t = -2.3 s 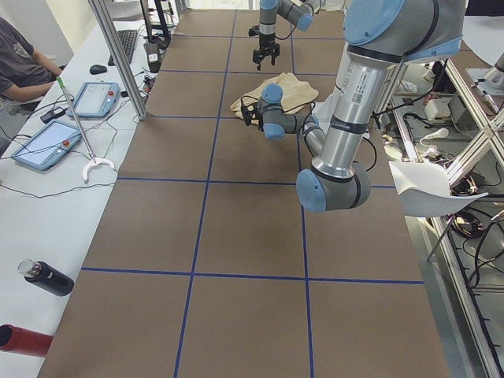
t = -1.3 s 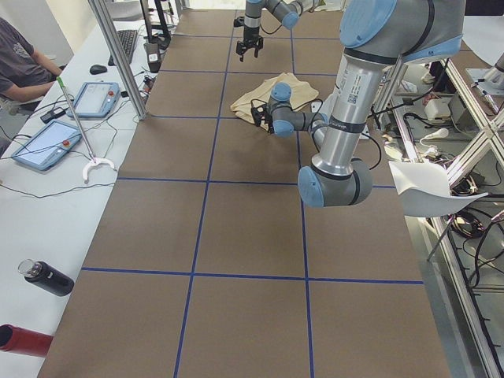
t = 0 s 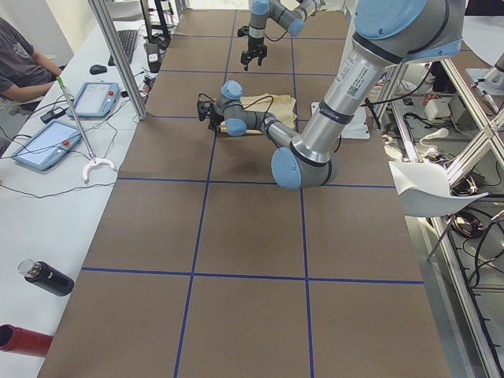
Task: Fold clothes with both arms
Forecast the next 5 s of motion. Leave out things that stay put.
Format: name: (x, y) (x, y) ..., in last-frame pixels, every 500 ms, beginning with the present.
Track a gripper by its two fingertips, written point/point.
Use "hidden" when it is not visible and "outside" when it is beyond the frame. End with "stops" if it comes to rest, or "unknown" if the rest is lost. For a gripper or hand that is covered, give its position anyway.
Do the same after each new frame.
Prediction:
pale yellow shirt: (257, 114) (251, 117) (244, 119) stops
robot's left gripper: (211, 128)/(211, 128) (190, 131)/(190, 126) (192, 136)/(191, 123) (193, 134)/(193, 120) (193, 134)/(193, 121) (193, 135)/(192, 121) (192, 135)/(192, 121) (192, 134)/(192, 120) (210, 126)/(208, 116) (249, 132)/(243, 114) (274, 136)/(267, 119)
robot's right gripper: (246, 71)/(259, 66) (260, 86)/(272, 81) (269, 103)/(283, 100) (271, 108)/(284, 107) (272, 107)/(286, 105) (275, 108)/(289, 105) (277, 109)/(286, 107) (280, 107)/(280, 106) (281, 103)/(281, 103) stops

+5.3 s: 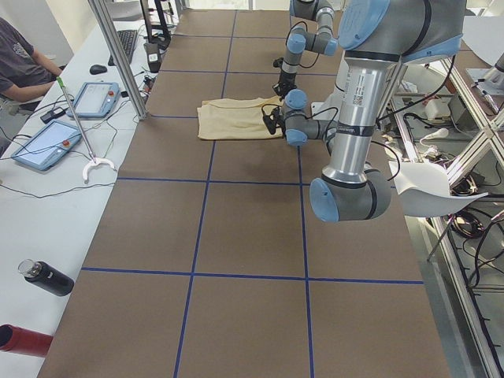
pale yellow shirt: (242, 119) (242, 119) (242, 119) (242, 119) (242, 118) (246, 118) (252, 117) (249, 117) (243, 118) (237, 118) (237, 118)
robot's left gripper: (283, 137)/(274, 122) (285, 136)/(278, 125) (284, 135)/(280, 128) (284, 135)/(280, 129) (282, 130)/(282, 130) (289, 121)/(289, 120) (290, 106)/(290, 106) (253, 111)/(253, 111) (225, 127)/(225, 126) (215, 134)/(214, 133) (199, 139)/(197, 133)
robot's right gripper: (281, 101)/(281, 101) (281, 101)/(281, 101) (281, 100)/(281, 100) (281, 100)/(282, 100) (281, 99)/(282, 99) (287, 93)/(287, 93) (286, 79)/(287, 79) (253, 84)/(253, 84) (230, 99)/(231, 99) (219, 101)/(220, 101) (200, 88)/(212, 85)

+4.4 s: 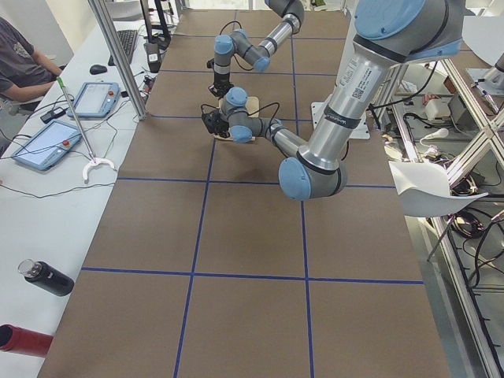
robot's left gripper: (217, 134)/(216, 133) (201, 139)/(198, 133) (196, 149)/(196, 142) (189, 185)/(193, 178) (183, 232)/(190, 224) (181, 257)/(191, 242) (189, 264)/(202, 238) (195, 259)/(207, 233) (200, 256)/(212, 230) (200, 251)/(213, 226) (201, 251)/(213, 226)
robot's right gripper: (221, 101)/(222, 101) (201, 90)/(213, 87) (202, 72)/(214, 66) (213, 45)/(219, 38) (226, 21)/(229, 15) (238, 12)/(239, 6) (245, 14)/(245, 8) stops

